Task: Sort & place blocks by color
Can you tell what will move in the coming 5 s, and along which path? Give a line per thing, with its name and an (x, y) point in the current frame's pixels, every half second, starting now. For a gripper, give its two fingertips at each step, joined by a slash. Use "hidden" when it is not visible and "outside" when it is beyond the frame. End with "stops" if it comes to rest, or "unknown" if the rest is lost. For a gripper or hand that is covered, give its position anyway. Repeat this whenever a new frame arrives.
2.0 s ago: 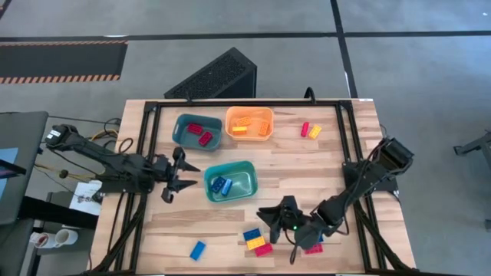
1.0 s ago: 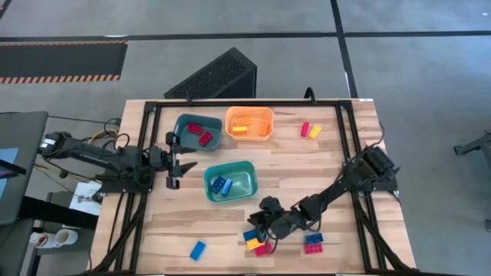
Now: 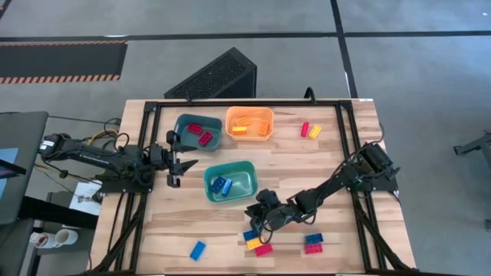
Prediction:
dark blue block: (314, 238) (314, 238) (314, 238) (314, 238) (314, 238) (314, 238) (314, 238) hidden hidden hidden (319, 227)
robot's left gripper: (197, 149)/(198, 160) (197, 149)/(198, 160) (197, 151)/(197, 162) (196, 158)/(193, 169) (197, 157)/(194, 168) (198, 154)/(196, 165) stops
robot's right gripper: (244, 213)/(247, 209) (240, 213)/(242, 209) (242, 214)/(245, 209) (237, 213)/(240, 208) (255, 226)/(258, 221) (282, 207)/(285, 203) (274, 221)/(282, 209) (269, 225)/(278, 214) (300, 230)/(311, 220) (312, 264)/(319, 250) (307, 260)/(315, 246)

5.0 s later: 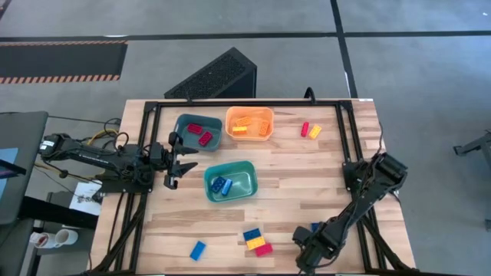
red block: hidden (323, 261) hidden (321, 255) (320, 257) hidden hidden (266, 190) (243, 178) (221, 166) (210, 162)
robot's left gripper: (198, 152)/(198, 162) (198, 152)/(198, 162) (198, 152)/(198, 162) (198, 152)/(198, 162) (198, 152)/(197, 163) (198, 152)/(197, 163) (198, 152)/(198, 163) (202, 157)/(201, 168) (208, 161)/(202, 176) (213, 156)/(209, 170) (220, 160)/(217, 173)
robot's right gripper: (307, 260)/(315, 246) (314, 258)/(320, 243) (326, 265)/(333, 250) (321, 258)/(327, 242) (319, 261)/(324, 245) (319, 262)/(323, 248) (303, 240)/(306, 234) (255, 177)/(260, 172) (219, 175)/(223, 168) (211, 162)/(214, 155) (205, 166)/(208, 160)

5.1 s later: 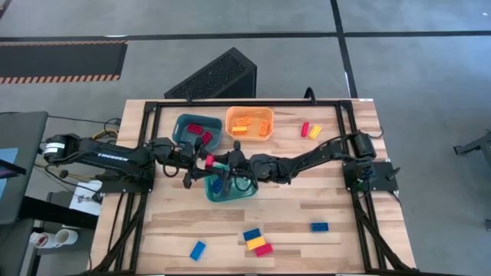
red block: (209, 162) (212, 157) (205, 133) (198, 132) (195, 137) stops
robot's left gripper: (220, 161)/(217, 172) (219, 158)/(218, 163) (208, 135)/(210, 139) (198, 127)/(206, 137) (204, 128)/(206, 143) (203, 138)/(203, 153) stops
robot's right gripper: (205, 166)/(208, 159) (206, 168)/(211, 158) (212, 174)/(218, 160) (215, 168)/(222, 155) (256, 140)/(269, 134) (282, 145)/(296, 141) (286, 147)/(298, 144) (308, 134)/(320, 137) (311, 124)/(323, 129) (313, 123)/(325, 128) (310, 132)/(321, 136)

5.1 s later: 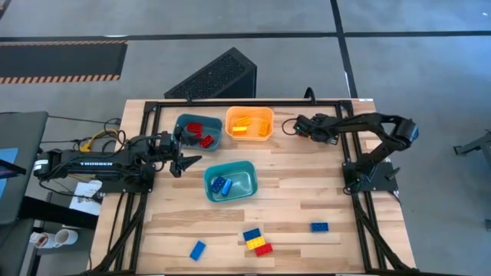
yellow block: hidden hidden (272, 124) (242, 125) (235, 130) stops
robot's left gripper: (203, 140)/(202, 156) (203, 140)/(202, 156) (202, 139)/(202, 154) (203, 141)/(201, 156) (203, 143)/(200, 159) (207, 168)/(201, 186) (200, 216)/(193, 232) (189, 234)/(190, 252) (198, 237)/(201, 255) (198, 227)/(200, 242) (203, 225)/(203, 227)
robot's right gripper: (312, 134)/(324, 137) (310, 139)/(315, 139) (267, 123)/(272, 122) (239, 120)/(248, 117) (236, 178)/(242, 166) (250, 219)/(256, 205) (267, 215)/(275, 201) (262, 225)/(270, 209) stops

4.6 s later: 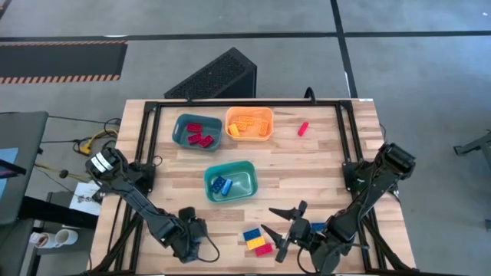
blue block: hidden hidden (189, 242) (188, 244) hidden (215, 220) (231, 199) (238, 187) stops
robot's left gripper: (198, 227)/(199, 239) (201, 227)/(201, 228) (188, 236)/(180, 250) (194, 237)/(177, 249) (195, 240)/(185, 247) (210, 222)/(206, 226) (234, 191)/(232, 197) (232, 176)/(232, 189) (226, 175)/(226, 190) (213, 173)/(212, 189) (212, 170)/(213, 185)
robot's right gripper: (261, 224)/(269, 208) (261, 224)/(269, 207) (260, 223)/(268, 207) (259, 222)/(267, 206) (259, 222)/(267, 206) (258, 221)/(267, 205) (259, 221)/(267, 205) (259, 220)/(267, 205) (258, 215)/(267, 201) (248, 203)/(258, 191) (262, 156)/(275, 150)

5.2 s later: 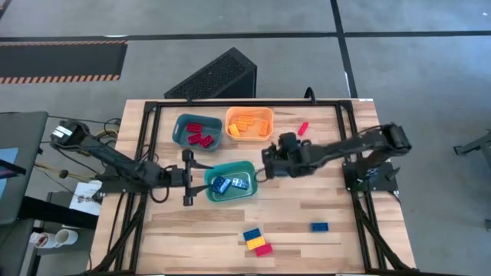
red block: (303, 129) hidden hidden hidden hidden (280, 137) (255, 130) (213, 125) (196, 128) (200, 138) (203, 143)
robot's left gripper: (214, 169)/(214, 184) (215, 171)/(214, 186) (215, 175)/(213, 190) (215, 175)/(213, 190) (215, 175)/(213, 190) (214, 174)/(212, 190) (196, 159)/(194, 175) (186, 159)/(182, 174) stops
robot's right gripper: (271, 145)/(284, 142) (290, 127)/(304, 126) (299, 129)/(311, 130) (302, 133)/(308, 134) (297, 137)/(304, 137) (287, 146)/(293, 146) (255, 137)/(259, 136) (209, 131)/(214, 128) (195, 134)/(202, 130) (200, 145)/(209, 137) (256, 188)/(265, 175)

